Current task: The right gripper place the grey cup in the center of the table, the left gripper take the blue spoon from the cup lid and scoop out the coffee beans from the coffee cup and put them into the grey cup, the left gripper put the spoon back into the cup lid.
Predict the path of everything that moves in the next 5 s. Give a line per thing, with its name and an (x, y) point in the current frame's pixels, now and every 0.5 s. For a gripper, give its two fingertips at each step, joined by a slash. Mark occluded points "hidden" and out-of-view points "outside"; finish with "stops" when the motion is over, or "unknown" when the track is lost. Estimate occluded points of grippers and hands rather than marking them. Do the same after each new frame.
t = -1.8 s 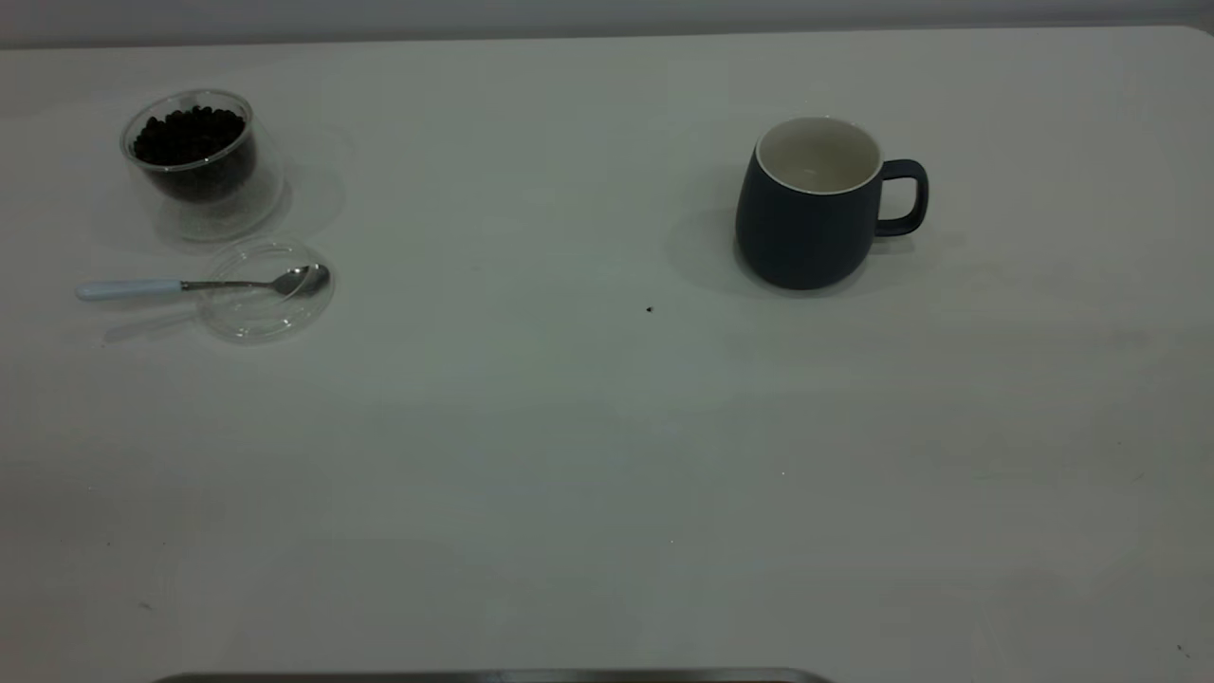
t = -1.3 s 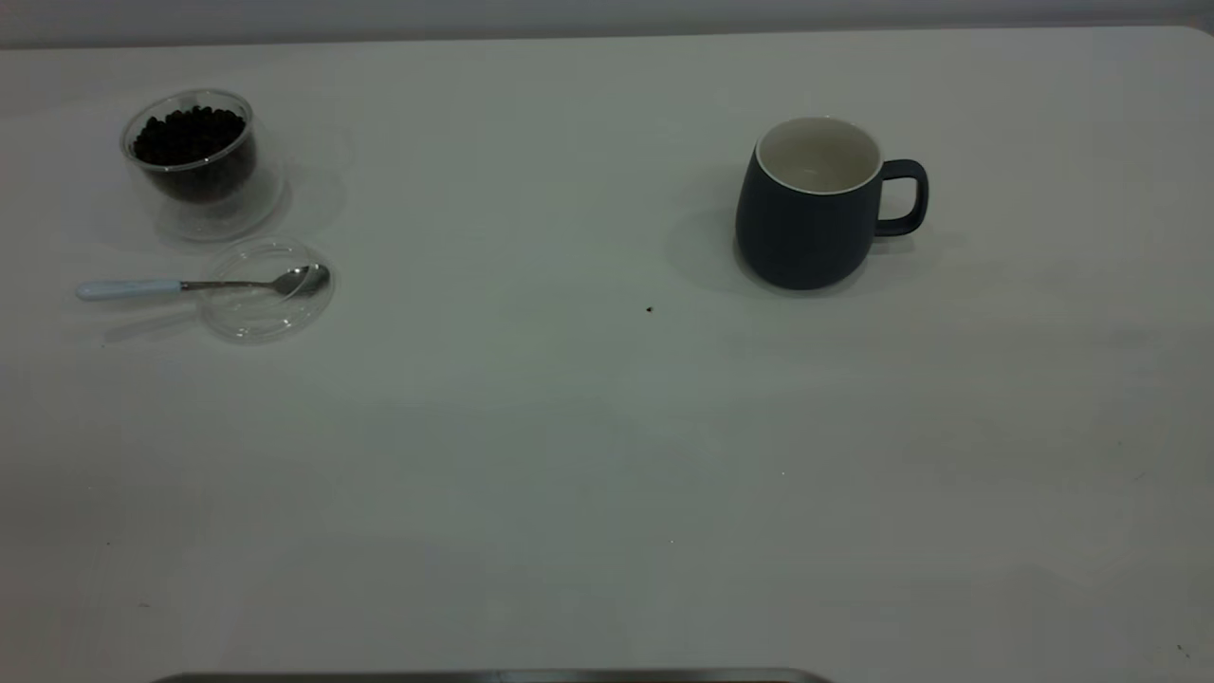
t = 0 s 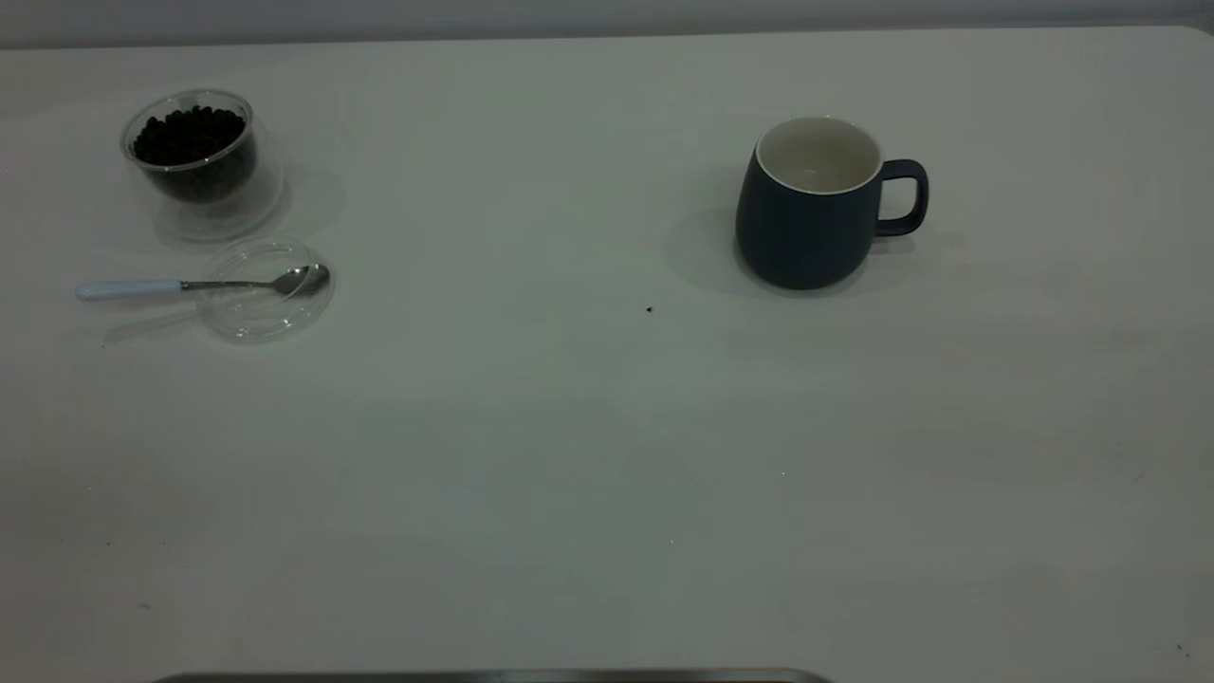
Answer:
dark grey mug: (819, 203) (819, 203) (819, 203) (819, 203) (822, 203) (816, 203) (771, 210) (703, 205) (658, 199) (594, 201) (561, 203)
robot's right gripper: outside outside outside outside (831, 92)/(874, 96) (777, 137)/(819, 143) (715, 152)/(759, 156) (612, 166)/(659, 170) (542, 154)/(590, 156) (478, 169)/(528, 170) (436, 169)/(487, 169)

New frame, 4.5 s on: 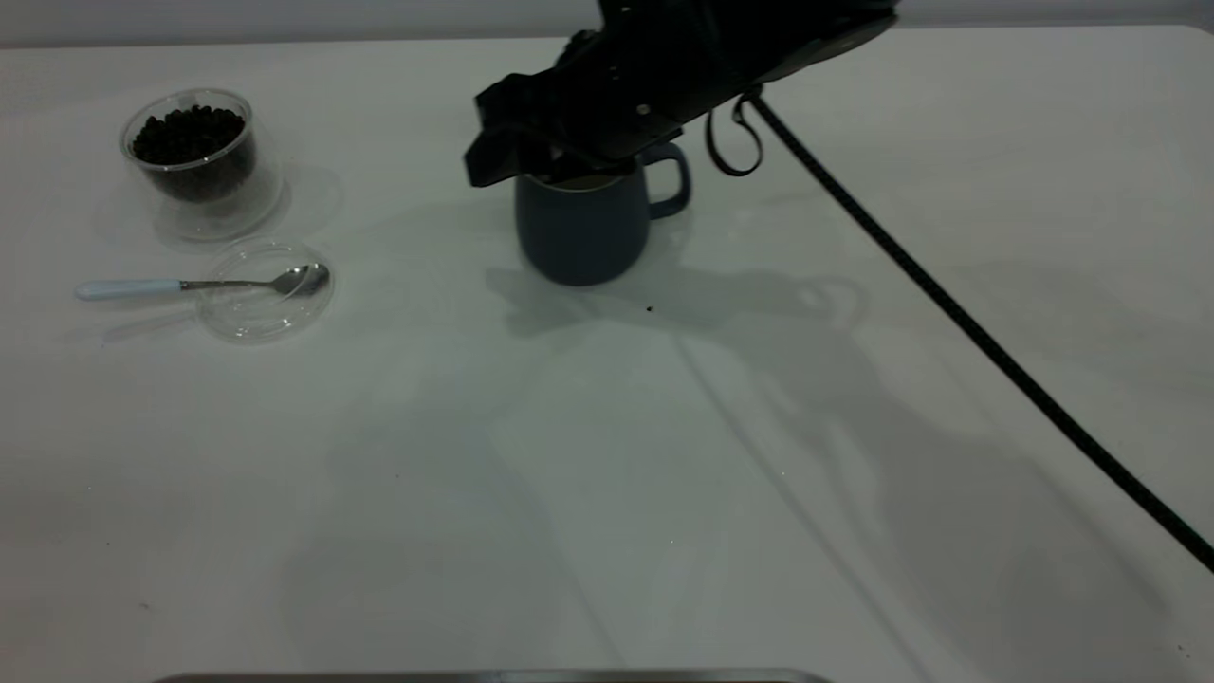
dark grey mug: (592, 201) (561, 203) stops
robot's right gripper: (474, 170)/(524, 171) (437, 169)/(488, 169) (455, 91)/(501, 101) outside outside outside outside outside outside outside outside

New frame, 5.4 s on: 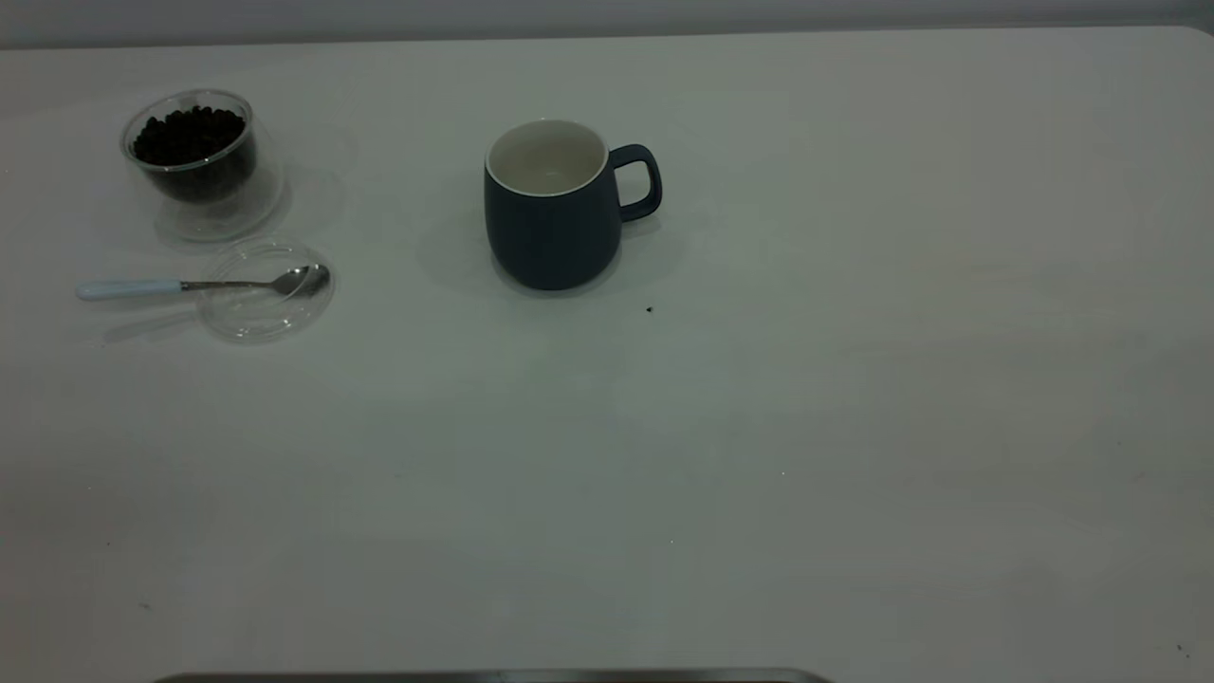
robot's left gripper: outside outside outside outside outside outside outside outside (43, 142)/(108, 130) (40, 199)/(101, 191) outside/(3, 243)

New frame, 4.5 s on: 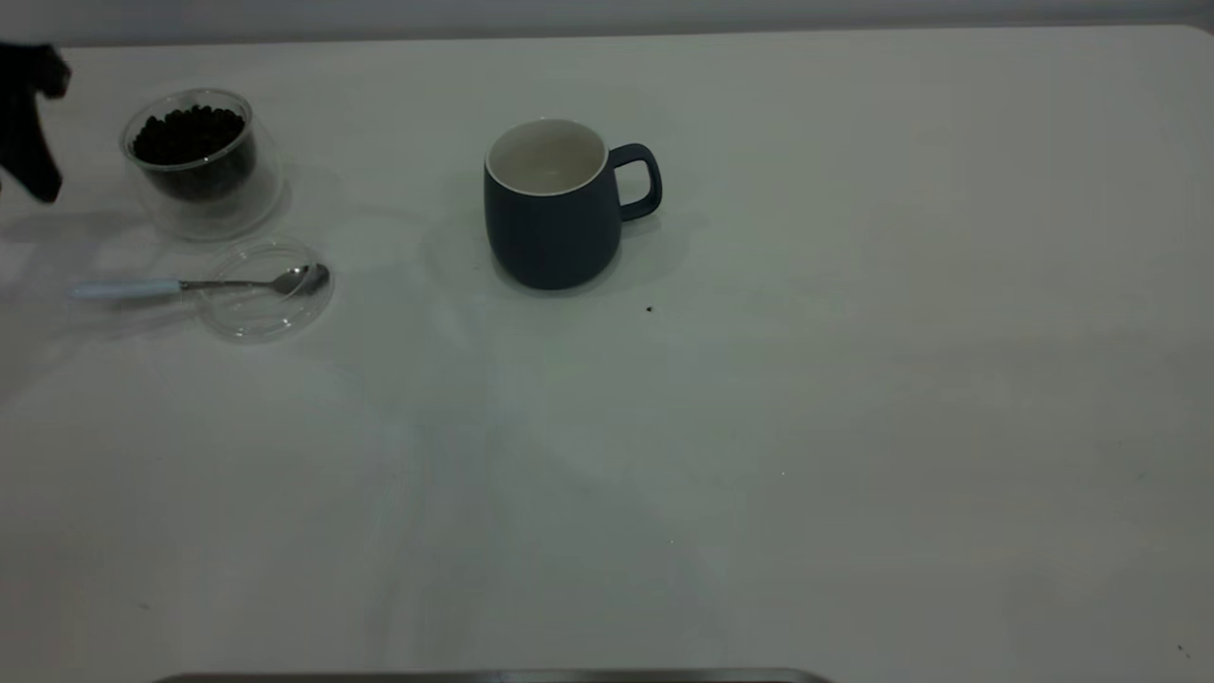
blue-handled spoon: (205, 285) (205, 285) (205, 285) (205, 285) (205, 285) (205, 285) (205, 285) (205, 285) (206, 286) (207, 278) (208, 249)
robot's left gripper: (36, 202)/(97, 194) outside outside/(27, 271) (5, 299)/(43, 268) outside/(44, 264) (44, 323)/(92, 288) (83, 328)/(126, 292) (148, 319)/(188, 286) (153, 326)/(193, 292) (158, 322)/(187, 297) (178, 310)/(187, 300)

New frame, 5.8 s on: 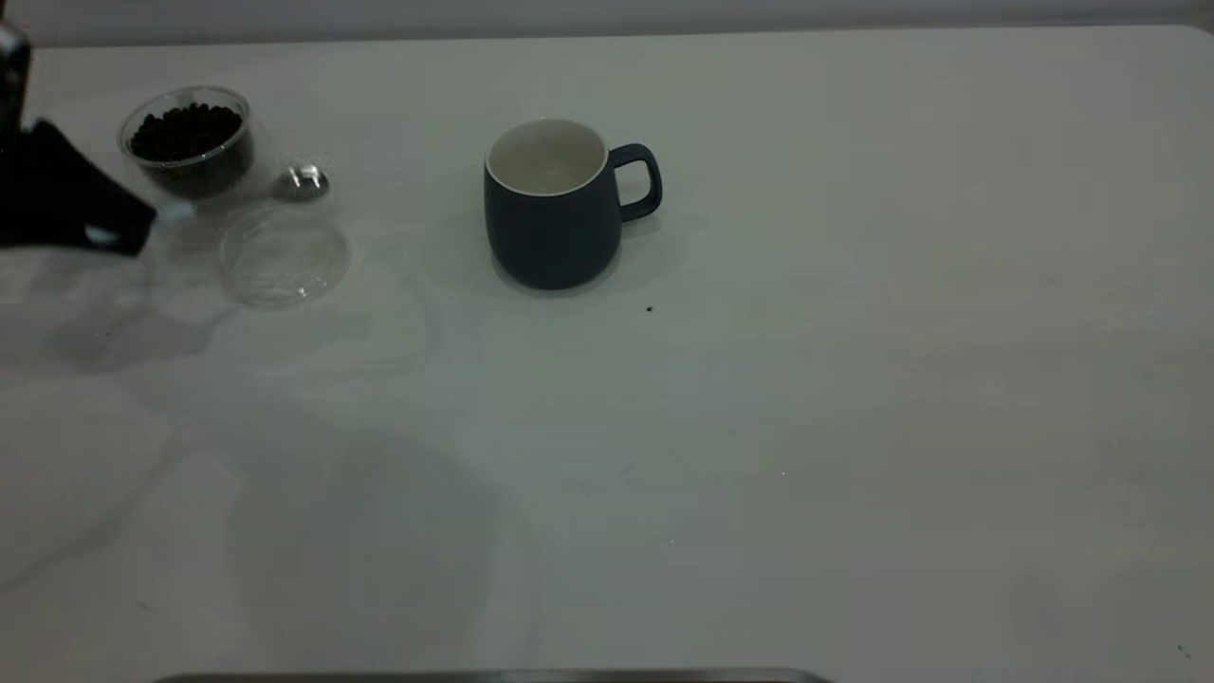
blue-handled spoon: (209, 205) hidden (51, 66) (48, 57) hidden hidden (41, 98) (72, 108) (116, 159) (136, 166) (121, 163)
robot's left gripper: (179, 262)/(183, 249) (88, 15)/(93, 2) (7, 92)/(18, 84) (11, 86)/(22, 76) outside outside (1, 165)/(8, 154) (50, 175)/(56, 163) (93, 209)/(99, 197) (125, 210)/(129, 197) (111, 210)/(114, 196)

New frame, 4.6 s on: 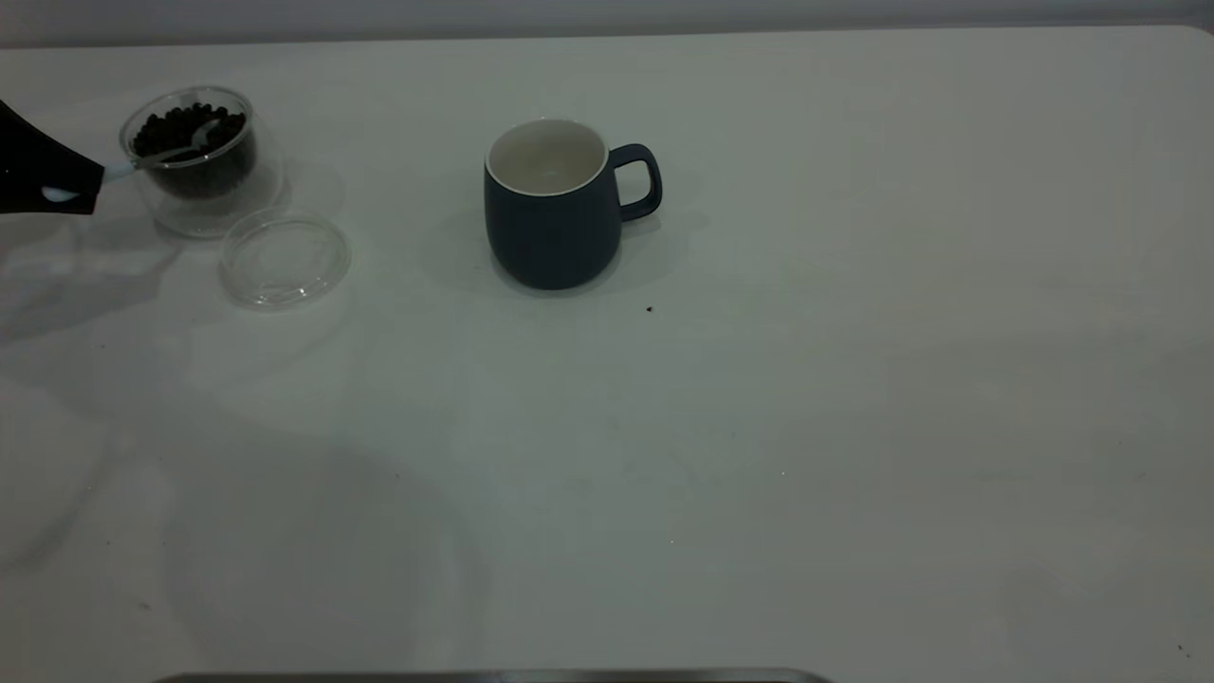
blue-handled spoon: (139, 167) (118, 162) (92, 145) (98, 144) (116, 157) (134, 169) (135, 171) (127, 167) (97, 157) (118, 180) (123, 178)
robot's left gripper: (126, 211)/(130, 198) (103, 210)/(106, 196) (70, 192)/(72, 177) (79, 214)/(82, 201) (90, 224)/(93, 210) (101, 225)/(105, 211) (131, 216)/(135, 201) (113, 214)/(117, 199) (76, 203)/(78, 188) (112, 236)/(114, 220) (119, 235)/(120, 219)

